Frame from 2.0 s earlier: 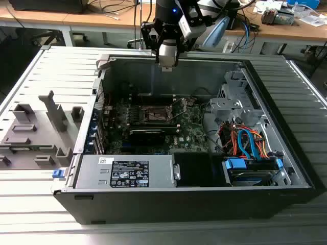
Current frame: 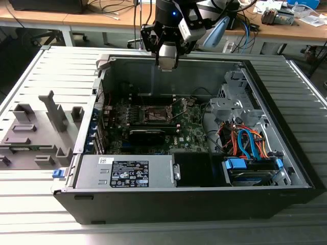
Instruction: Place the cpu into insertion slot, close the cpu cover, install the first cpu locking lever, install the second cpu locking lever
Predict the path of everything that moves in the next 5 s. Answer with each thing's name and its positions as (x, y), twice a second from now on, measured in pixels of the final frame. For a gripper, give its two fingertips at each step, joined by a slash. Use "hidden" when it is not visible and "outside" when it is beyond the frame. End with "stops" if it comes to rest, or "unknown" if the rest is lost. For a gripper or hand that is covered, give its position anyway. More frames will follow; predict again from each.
square silver CPU: (167, 63) (167, 64) (166, 66) (166, 68) (166, 70) (166, 72) stops
gripper: (174, 66)/(158, 65) (174, 67)/(158, 66) (174, 69)/(158, 68) (174, 70)/(158, 69) (173, 71)/(158, 70) (173, 72)/(158, 71) (173, 75)/(157, 74) stops

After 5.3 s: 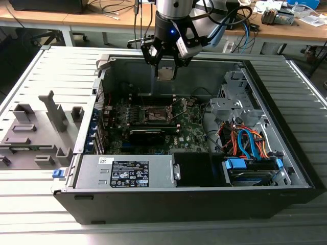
gripper: (173, 77)/(157, 76) (173, 77)/(157, 76) (173, 78)/(157, 77) (172, 79)/(157, 78) (172, 79)/(157, 79) (172, 80)/(157, 79) (172, 81)/(157, 80) stops

